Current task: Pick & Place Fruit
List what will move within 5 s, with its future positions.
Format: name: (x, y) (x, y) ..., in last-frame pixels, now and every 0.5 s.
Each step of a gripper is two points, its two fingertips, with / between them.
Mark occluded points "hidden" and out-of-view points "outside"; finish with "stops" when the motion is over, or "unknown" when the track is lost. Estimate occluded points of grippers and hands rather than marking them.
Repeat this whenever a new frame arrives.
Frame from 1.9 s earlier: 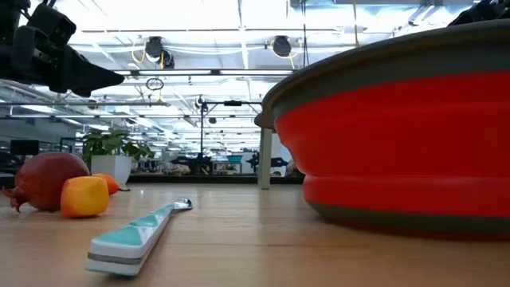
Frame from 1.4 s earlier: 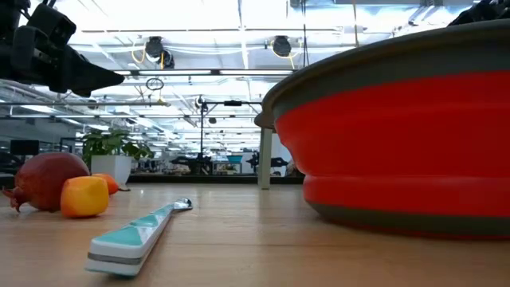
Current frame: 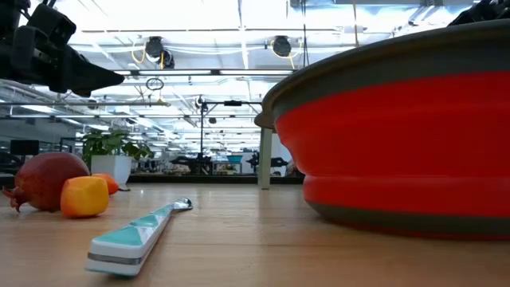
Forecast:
robot's right gripper: (405, 74)/(404, 74) (403, 73)/(403, 73) (402, 60)/(402, 60) (401, 49)/(401, 50) (398, 60)/(397, 61) (419, 82)/(418, 82) (434, 101)/(433, 101) (443, 102)/(426, 110) (435, 113)/(409, 125) (452, 100)/(420, 121) (467, 94)/(429, 119)

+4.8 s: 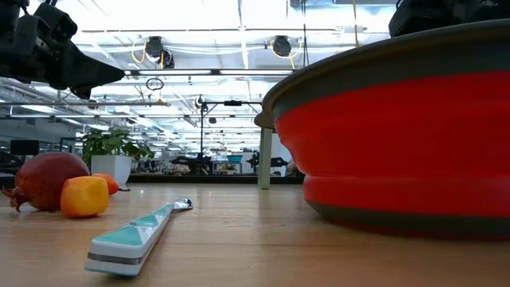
robot's right gripper: (470, 92)/(431, 119) (464, 95)/(421, 122) (442, 104)/(411, 126) (452, 135)/(420, 151) (442, 149)/(411, 165) (449, 195)/(417, 196) (445, 192)/(429, 193) (404, 147)/(401, 153) (343, 54)/(347, 78) outside outside

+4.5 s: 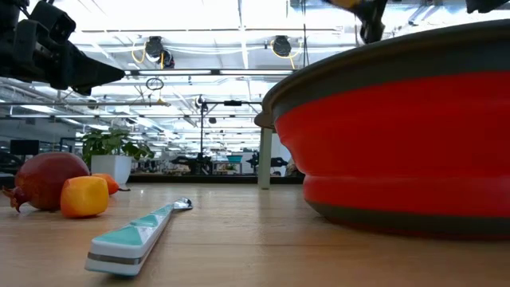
red-orange mango: (344, 0) (342, 0) (339, 0) (344, 0) (352, 0) (374, 8) (379, 53) (386, 46) (379, 39) (363, 51) (346, 63)
robot's right gripper: outside outside outside outside outside (391, 1)/(365, 47) (390, 61)/(383, 102) (393, 58)/(393, 101) (382, 47)/(381, 93) (334, 44)/(340, 74) (325, 75)/(333, 89)

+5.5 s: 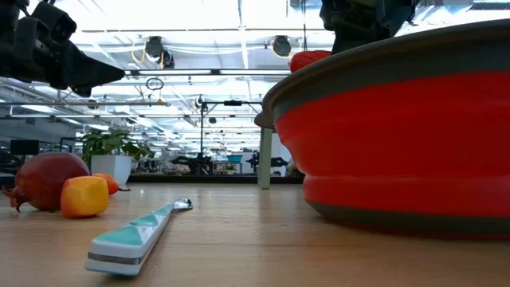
robot's left gripper: (125, 75)/(125, 74) (127, 53)/(126, 51) stops
robot's right gripper: (325, 84)/(333, 95) (319, 78)/(328, 91) (331, 104)/(341, 114) (353, 154)/(361, 161) (366, 170)/(373, 175) (368, 170)/(373, 175) (365, 167)/(369, 174) (360, 165)/(364, 172) (357, 128)/(359, 144) (427, 101)/(420, 132) (437, 107)/(437, 138)

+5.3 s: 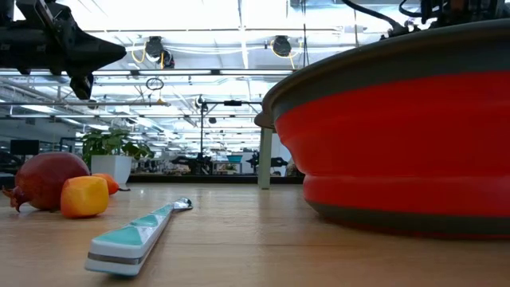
red and grey collapsible bowl: (422, 134) (426, 124) (418, 131) (424, 96) (375, 29) (317, 0) (296, 6) (299, 18) (303, 30) (300, 62) (301, 76)
robot's right gripper: (430, 109)/(431, 140) (441, 147)/(443, 173) (440, 146)/(439, 162) (425, 141)/(425, 142) (370, 51)/(370, 52) (323, 18)/(323, 19) (316, 21)/(317, 21) (328, 35)/(328, 36) (329, 42)/(330, 42) (328, 69)/(329, 70) (334, 82)/(335, 82)

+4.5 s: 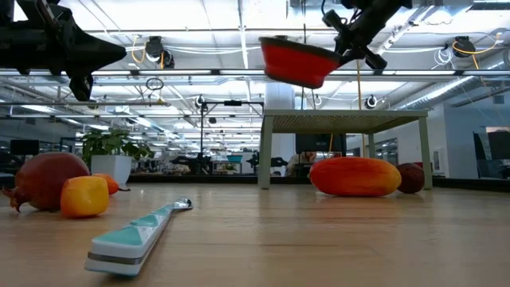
red and grey collapsible bowl: (300, 62) (301, 76) (302, 90) stops
robot's right gripper: (328, 69)/(329, 70) (334, 82)/(335, 82) (333, 92)/(334, 92) (331, 94)/(331, 94) (331, 94)/(331, 94) (331, 95)/(332, 95) (322, 90)/(328, 94) (324, 90)/(331, 95) (330, 88)/(337, 93) (337, 70)/(343, 74) (347, 41)/(348, 42)

